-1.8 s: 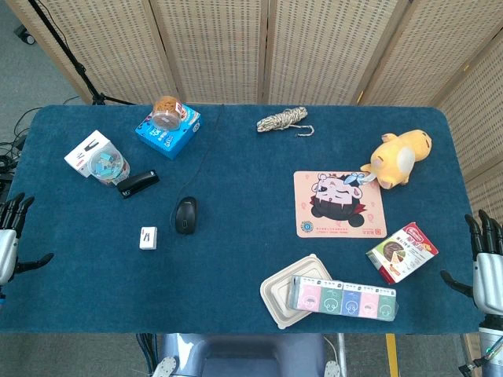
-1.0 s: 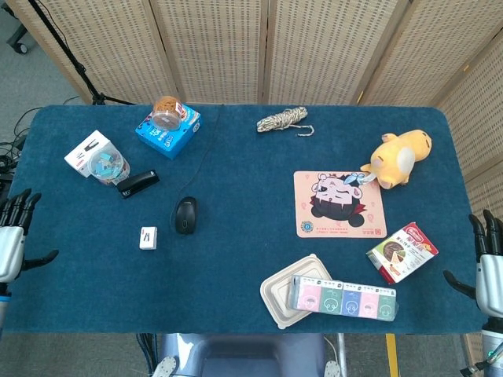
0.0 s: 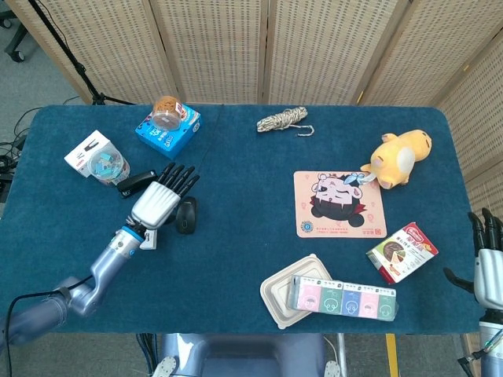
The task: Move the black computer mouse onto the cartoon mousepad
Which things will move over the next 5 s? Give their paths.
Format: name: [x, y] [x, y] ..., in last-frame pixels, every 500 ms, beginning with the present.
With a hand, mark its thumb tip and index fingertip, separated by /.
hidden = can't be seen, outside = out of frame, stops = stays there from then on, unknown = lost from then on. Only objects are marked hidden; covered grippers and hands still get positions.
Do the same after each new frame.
black computer mouse: [186, 215] [186, 215] [186, 215] [186, 215] [186, 215] [187, 215] [201, 219] [220, 224] [256, 229] [268, 223] [270, 221]
left robot hand: [178, 215]/[198, 177] [183, 216]/[199, 178] [186, 216]/[198, 177] [186, 220]/[204, 181] [189, 228]/[213, 192] [189, 229]/[204, 204] [202, 233]/[219, 212] [222, 237]/[239, 223] [260, 239]/[271, 238] [274, 233]/[293, 226] [260, 217]/[287, 203]
right robot hand: [445, 269]/[469, 213] [448, 268]/[474, 212] [449, 268]/[478, 212] [450, 267]/[479, 212] [450, 267]/[479, 211] [451, 268]/[481, 211] [453, 267]/[484, 211] [456, 266]/[488, 211] [462, 265]/[496, 210] [464, 265]/[499, 210] [459, 266]/[491, 211]

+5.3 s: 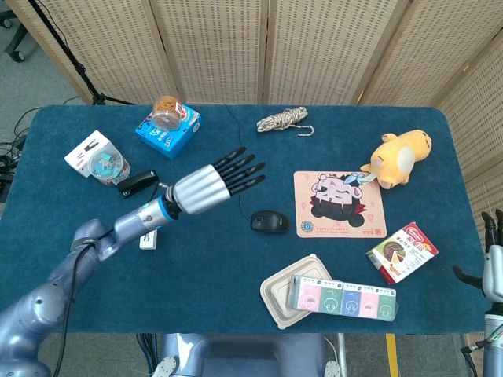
black computer mouse: [270, 221] [270, 221] [270, 221] [270, 221] [270, 221] [270, 221] [270, 221] [269, 222] [271, 217] [303, 193] [327, 192]
left robot hand: [229, 196]/[264, 177] [141, 202]/[149, 153] [75, 228]/[57, 170] [55, 232]/[28, 173] [49, 229]/[20, 170] [50, 229]/[21, 169] [49, 229]/[20, 169] [49, 229]/[20, 169] [51, 230]/[22, 171] [58, 235]/[36, 174] [59, 239]/[41, 176]
right robot hand: [454, 267]/[483, 213] [442, 257]/[464, 200] [394, 238]/[400, 180] [339, 233]/[333, 178] [296, 243]/[281, 192] [282, 243]/[270, 199] [277, 240]/[270, 205] [275, 237]/[270, 205] [276, 231]/[272, 199] [306, 214]/[309, 179] [315, 209]/[335, 181]

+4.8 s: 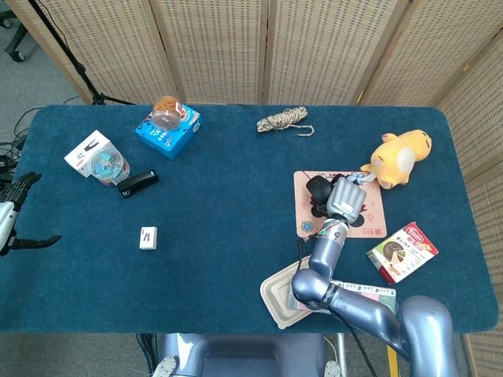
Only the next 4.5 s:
black computer mouse: [323, 192] [333, 193] [335, 197] [338, 200] [334, 202] stops
left robot hand: [61, 237]/[41, 175] [57, 240]/[39, 177] [48, 237]/[28, 174] [46, 237]/[26, 174] [46, 236]/[24, 174] [45, 237]/[24, 174] [46, 238]/[24, 175] [54, 242]/[34, 180] [58, 250]/[37, 189] [56, 257]/[32, 198]
right robot hand: [315, 210]/[332, 181] [315, 207]/[341, 182] [315, 207]/[346, 189] [316, 208]/[349, 192] [314, 207]/[349, 190] [312, 205]/[346, 184] [313, 200]/[335, 167] [343, 199]/[358, 150] [383, 219]/[394, 161] [416, 250]/[427, 192]

